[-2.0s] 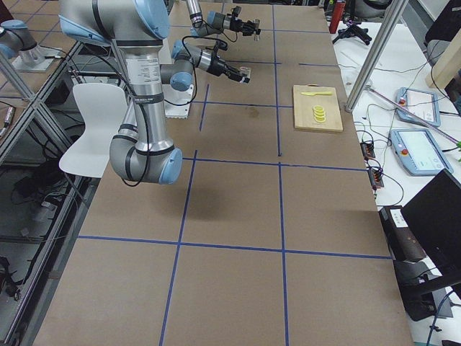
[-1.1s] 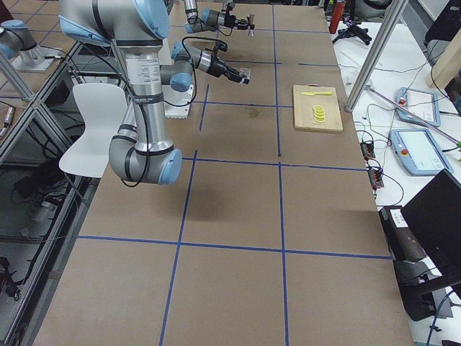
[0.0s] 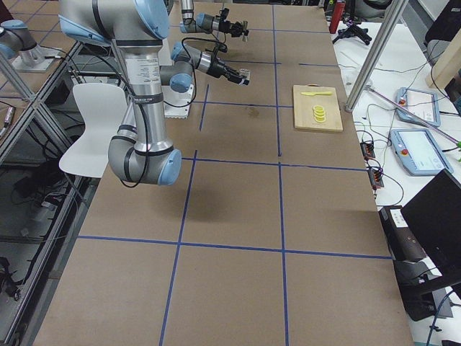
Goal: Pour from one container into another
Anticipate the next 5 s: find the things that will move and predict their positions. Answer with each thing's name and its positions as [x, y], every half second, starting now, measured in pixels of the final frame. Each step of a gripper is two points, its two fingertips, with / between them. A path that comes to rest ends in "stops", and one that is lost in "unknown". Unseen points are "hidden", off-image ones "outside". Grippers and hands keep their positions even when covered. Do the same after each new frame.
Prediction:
steel jigger: [245, 31] [244, 34] [244, 37] [243, 40] [243, 42] stops
robot's left gripper: [248, 37]/[248, 39] [248, 41]/[247, 43] [248, 43]/[247, 44] [247, 46]/[246, 47] [246, 48]/[246, 49] [246, 49]/[245, 50] [246, 49]/[245, 51] [246, 48]/[244, 52] [245, 44]/[241, 51] [245, 42]/[241, 48] [239, 42]/[235, 47]

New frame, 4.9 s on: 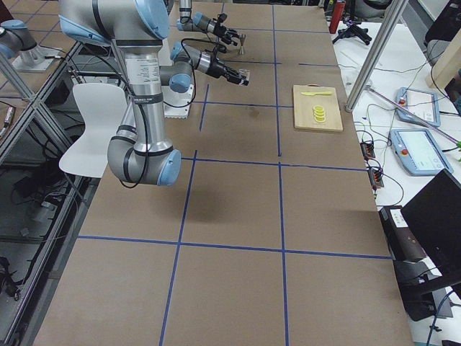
small clear glass cup: [244, 76] [244, 76] [244, 76] [244, 76] [244, 76] [245, 78] [246, 82] [247, 95] [247, 121] [247, 143] [245, 147]
robot's left gripper: [241, 43]/[237, 48] [237, 38]/[233, 44] [238, 31]/[234, 36] [241, 26]/[238, 31] [248, 22]/[244, 27] [260, 24]/[257, 31] [275, 22]/[272, 29] [286, 15]/[284, 23] [297, 7]/[296, 14] [297, 5]/[296, 12] [289, 2]/[288, 7]
robot's right gripper: [246, 80]/[248, 84] [246, 80]/[248, 84] [246, 80]/[248, 84] [246, 80]/[248, 84] [246, 80]/[248, 84] [246, 81]/[248, 84] [247, 83]/[249, 88] [250, 96]/[251, 101] [249, 125]/[250, 132] [250, 143]/[251, 151] [250, 148]/[250, 155]

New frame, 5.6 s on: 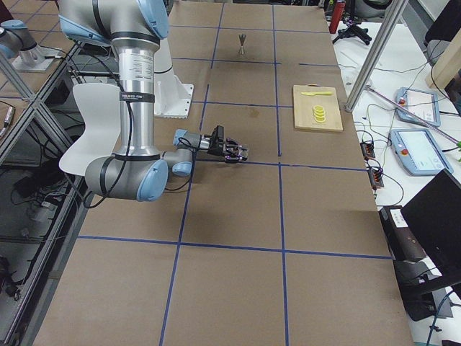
robot's left gripper: outside/[280, 2] outside/[279, 1] outside/[279, 0] outside/[277, 0] outside outside outside outside/[276, 1] outside/[275, 2] outside/[273, 4] outside/[270, 4]
robot's right gripper: [246, 152]/[247, 159] [245, 152]/[245, 159] [243, 151]/[244, 159] [237, 144]/[238, 158] [230, 142]/[231, 156] [219, 145]/[221, 160] [218, 162]/[220, 178] [232, 173]/[236, 190] [258, 181]/[264, 197] [274, 197]/[283, 214] [260, 219]/[273, 239]

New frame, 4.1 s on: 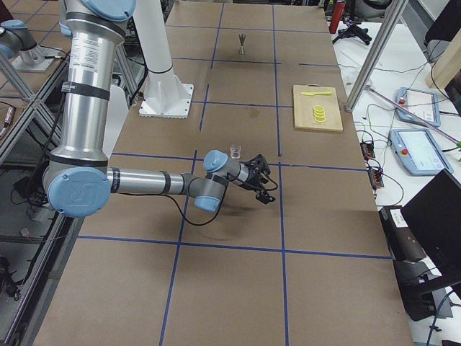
robot's left gripper: outside/[275, 2] outside/[272, 4] outside/[270, 4] outside/[261, 4] outside/[252, 5] [252, 1]/[252, 6] [255, 1]/[255, 6] stops
robot's right gripper: [266, 184]/[272, 200] [271, 205]/[282, 223] [258, 217]/[270, 239] [257, 204]/[264, 227] [246, 212]/[252, 236] [244, 213]/[250, 237] [245, 212]/[251, 236] [245, 211]/[251, 235] stops

